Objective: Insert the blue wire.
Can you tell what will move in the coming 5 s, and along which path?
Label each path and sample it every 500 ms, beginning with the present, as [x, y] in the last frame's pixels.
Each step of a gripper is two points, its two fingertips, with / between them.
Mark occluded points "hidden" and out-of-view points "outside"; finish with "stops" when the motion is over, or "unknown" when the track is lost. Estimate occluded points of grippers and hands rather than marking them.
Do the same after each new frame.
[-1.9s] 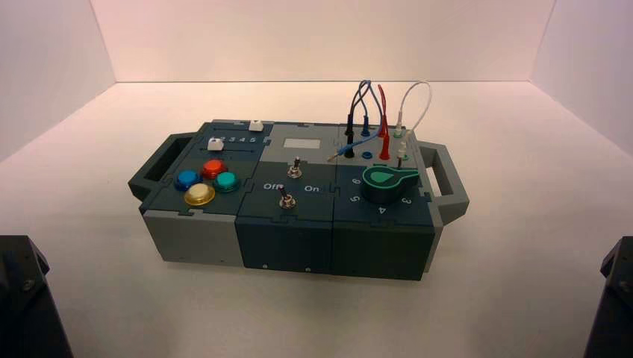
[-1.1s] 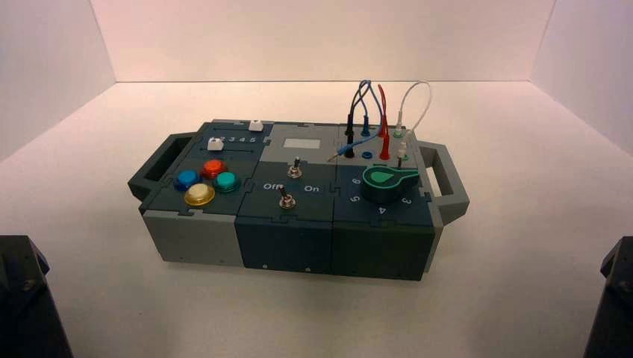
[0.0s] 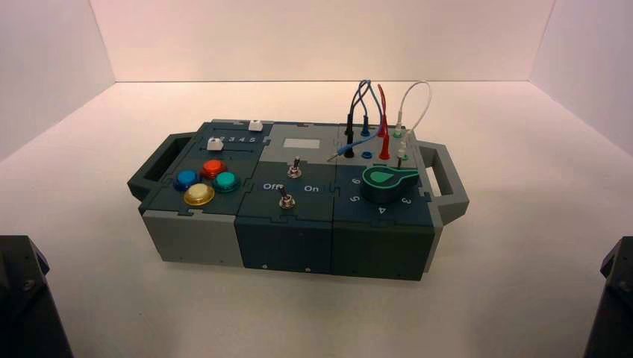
robot's right gripper: outside outside outside [450, 3]/[471, 43] [425, 49]/[455, 88] [401, 63]/[433, 103] [370, 96]/[404, 140] [349, 107]/[382, 152] [338, 128]/[370, 168] [334, 130]/[364, 168] [335, 135]/[364, 168]

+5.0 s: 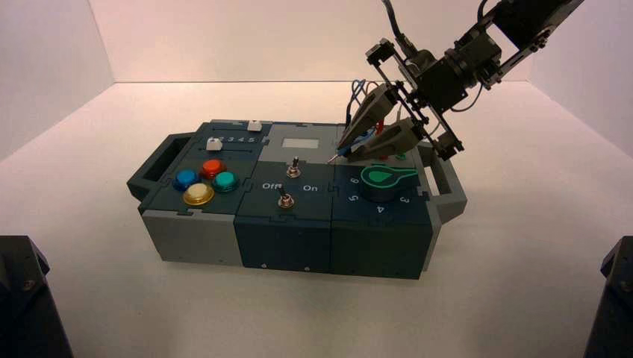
blue wire: [359, 125] [358, 123] [358, 119] [359, 116] [360, 115] [360, 115] [360, 110] [359, 107] [359, 106] [358, 106] [359, 101]
control box with handles: [295, 195] [296, 193] [298, 189] [301, 186] [302, 184] [303, 184] [303, 179] [304, 177] stops
robot's right gripper: [335, 135]/[364, 168] [336, 135]/[364, 166] [336, 127]/[364, 157] [339, 124]/[366, 153] [339, 121]/[366, 149] [341, 121]/[365, 148] [342, 115]/[362, 138] [343, 120]/[357, 136] [344, 121]/[353, 132] [344, 122]/[353, 131] [346, 118]/[355, 127]

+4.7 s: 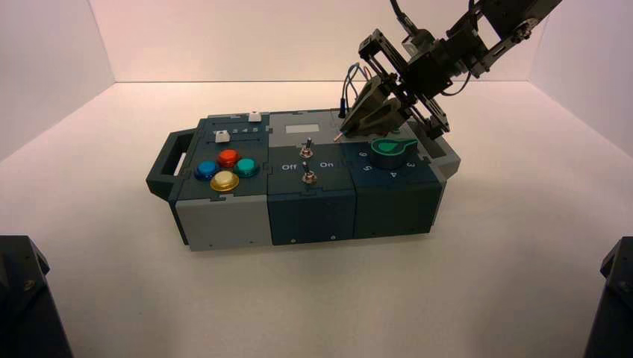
blue wire: [358, 106] [360, 98] [362, 93] [364, 90] [364, 89] [362, 83] [361, 82] [360, 82] [359, 82] [359, 86] [359, 90]
robot's left gripper: outside outside outside outside outside outside [185, 1]/[185, 1] [186, 1]/[187, 1] [190, 10]/[191, 10] [191, 13]/[191, 13] [192, 15]/[192, 15]
robot's right gripper: [344, 121]/[353, 131] [348, 114]/[357, 123] [353, 96]/[362, 105] [361, 100]/[370, 109] [364, 102]/[374, 109] [369, 88]/[379, 93] [375, 84]/[386, 88] [361, 91]/[371, 92] [366, 92]/[376, 93] [364, 104]/[373, 103] [364, 107]/[374, 106]

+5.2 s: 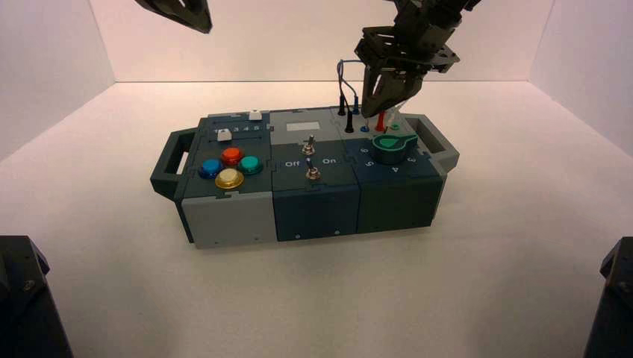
robot's left gripper: [197, 20]/[198, 20] [219, 35]/[219, 35] [226, 44]/[226, 44] stops

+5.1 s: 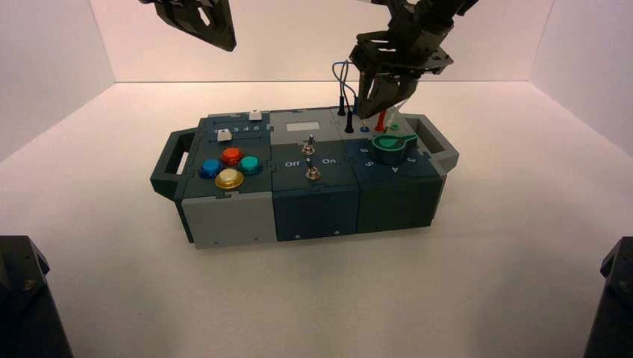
robot's right gripper: [360, 111]/[369, 110] [362, 112]/[371, 110] [363, 112]/[373, 110] [361, 113]/[370, 112] [362, 108]/[371, 107] [362, 103]/[371, 102] [362, 111]/[371, 109] [362, 118]/[372, 116] [359, 120]/[369, 118] [356, 123]/[365, 122] [354, 127]/[363, 125]

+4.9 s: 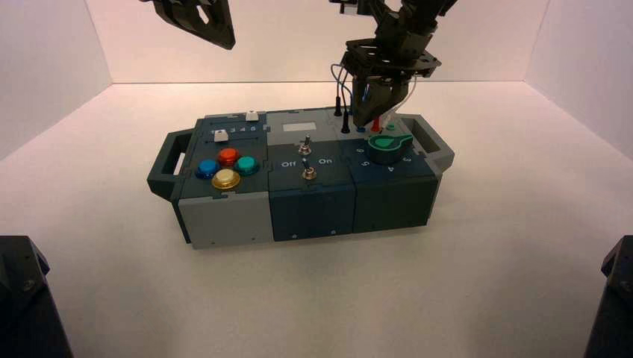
robot's right gripper: [353, 126]/[362, 124] [355, 128]/[364, 126] [354, 127]/[363, 125] [351, 127]/[365, 124] [352, 125]/[366, 122] [348, 124]/[367, 120] [352, 120]/[371, 116] [359, 110]/[380, 106] [368, 107]/[373, 106] [369, 108]/[374, 107] [361, 115]/[366, 114]

